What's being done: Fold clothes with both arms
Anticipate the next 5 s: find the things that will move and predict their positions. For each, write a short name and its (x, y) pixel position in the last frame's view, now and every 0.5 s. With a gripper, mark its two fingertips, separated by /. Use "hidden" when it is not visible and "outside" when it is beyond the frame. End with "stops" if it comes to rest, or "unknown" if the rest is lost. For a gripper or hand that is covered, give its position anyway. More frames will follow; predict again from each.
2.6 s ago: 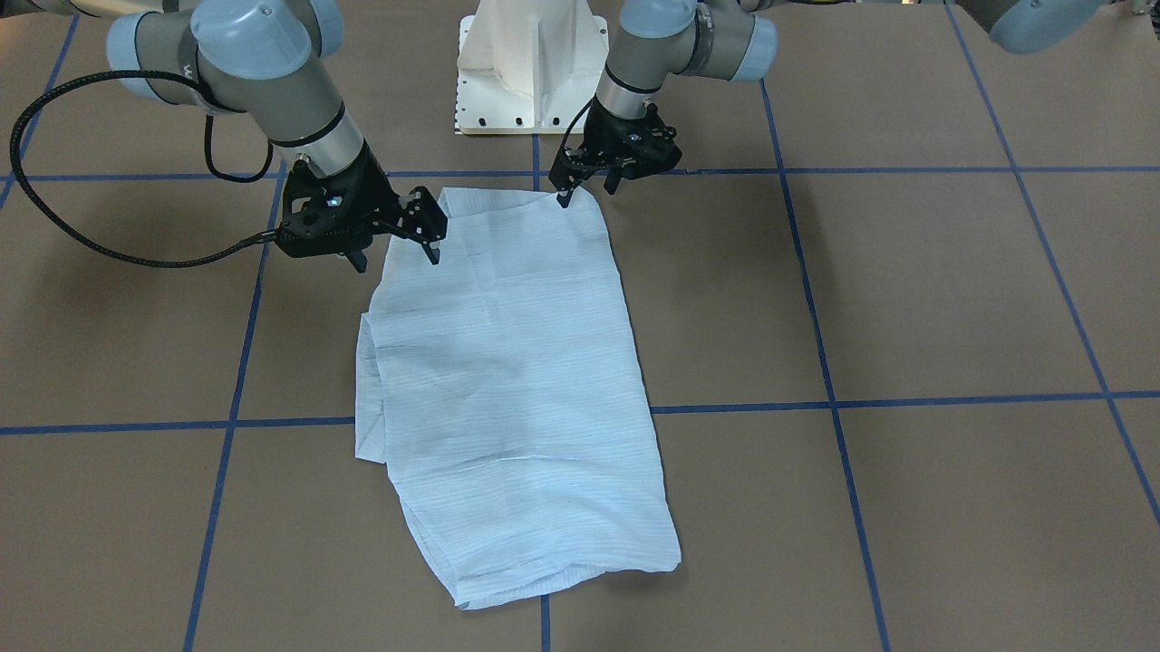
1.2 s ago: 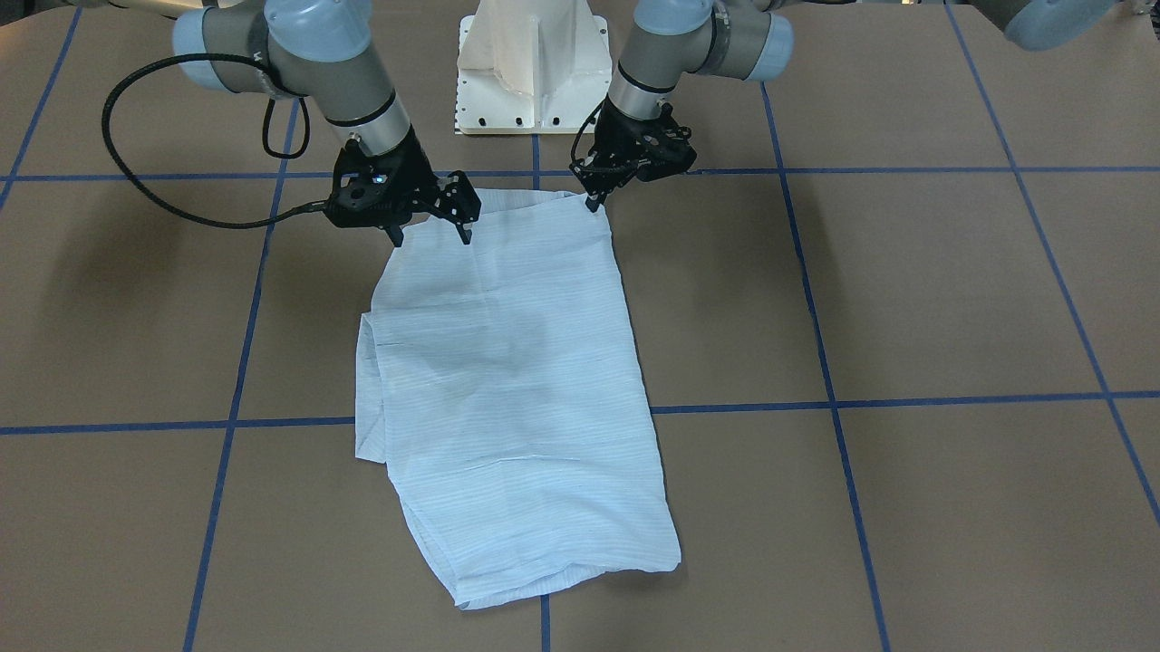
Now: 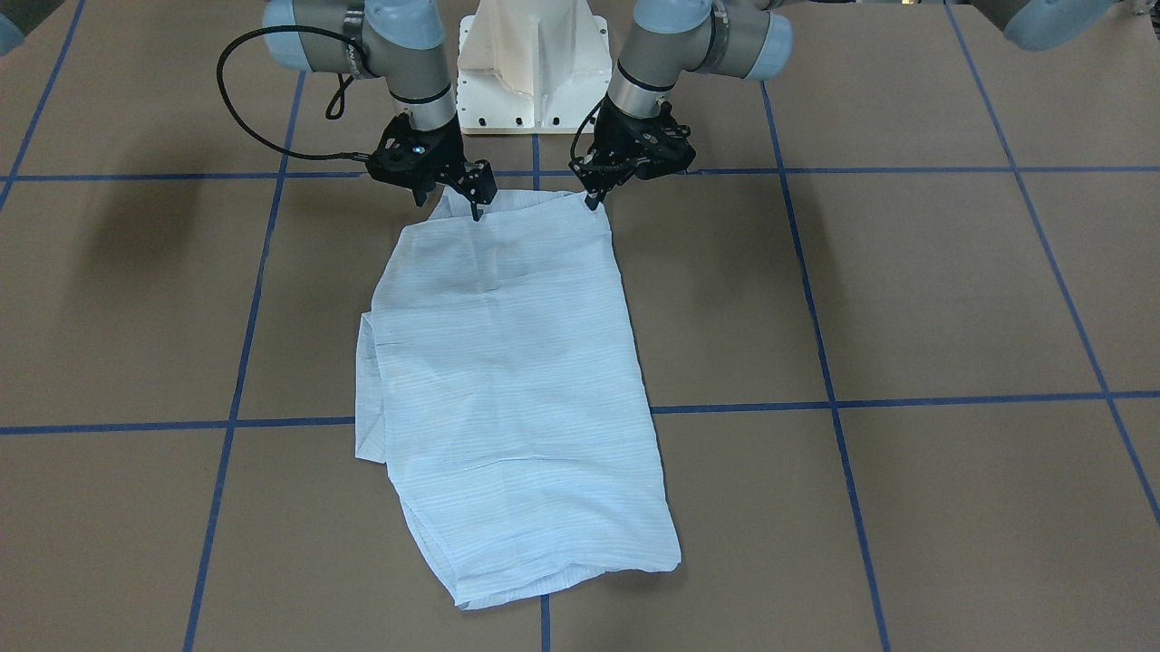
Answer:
light blue shirt: (513, 402) (513, 402) (513, 402) (513, 402) (513, 402) (513, 402) (513, 402) (513, 402) (514, 399) (520, 345) (527, 280)
robot's left gripper: (591, 208)/(591, 208) (592, 209)/(592, 209) (593, 211)/(592, 211) (593, 211)/(593, 211) (594, 212)/(594, 212) (595, 212)/(594, 212) (595, 213)/(594, 214) (595, 214)/(594, 214) (592, 203)/(592, 203) (610, 130)/(610, 130) (612, 80)/(611, 80)
robot's right gripper: (477, 218)/(425, 205) (476, 219)/(424, 205) (477, 222)/(425, 207) (479, 221)/(427, 207) (476, 221)/(431, 209) (473, 221)/(434, 211) (467, 221)/(446, 215) (462, 217)/(461, 217) (468, 209)/(467, 209) (473, 168)/(473, 168) (481, 85)/(480, 85)

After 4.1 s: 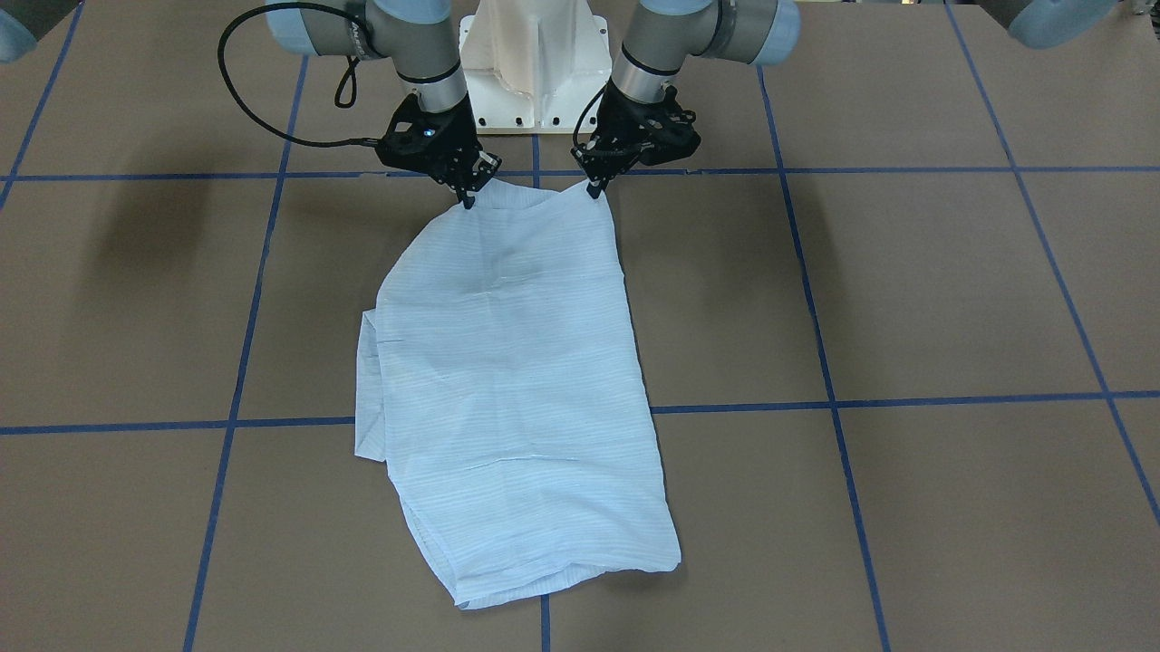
light blue shirt: (515, 398) (521, 334) (528, 269) (533, 251) (536, 274) (539, 297) (548, 321) (550, 331) stops
robot's left gripper: (594, 195)/(593, 195) (612, 116)/(612, 116) (611, 75)/(610, 75) (612, 67)/(611, 67) (626, 108)/(626, 108) (650, 203)/(649, 203) (665, 278)/(665, 278) (658, 315)/(657, 315) (662, 331)/(661, 331) (710, 330)/(667, 345) (727, 326)/(676, 342)
robot's right gripper: (469, 205)/(468, 205) (475, 155)/(475, 155) (481, 74)/(481, 74) (480, 77)/(480, 77) (475, 134)/(475, 134) (494, 224)/(493, 224) (520, 324)/(520, 324) (519, 358)/(518, 358) (523, 364)/(517, 364) (543, 372)/(488, 368) (569, 341)/(501, 340)

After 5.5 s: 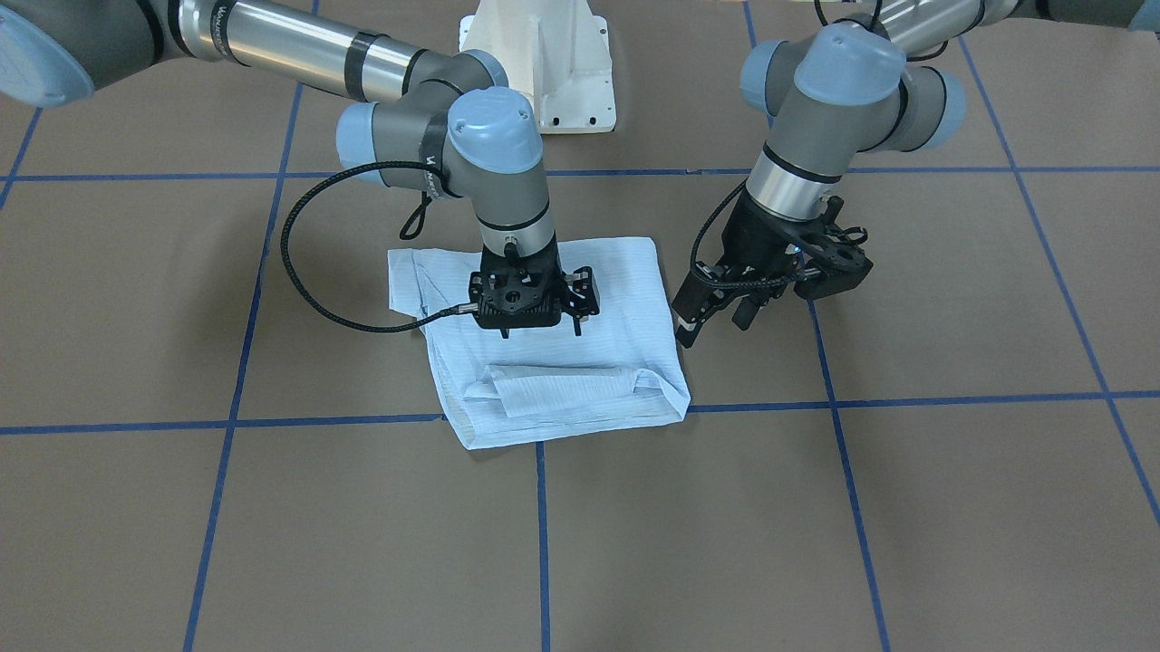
robot's left gripper: (751, 330)/(699, 345) (768, 327)/(716, 342) (775, 327)/(723, 343) (780, 316)/(728, 330) (866, 274)/(808, 280) (1067, 247)/(995, 243) outside outside outside outside outside
robot's right gripper: (579, 341)/(515, 346) (605, 370)/(542, 377) (611, 433)/(543, 443) (590, 454)/(515, 464) (428, 417)/(339, 432) (149, 375)/(45, 395) outside outside outside outside outside

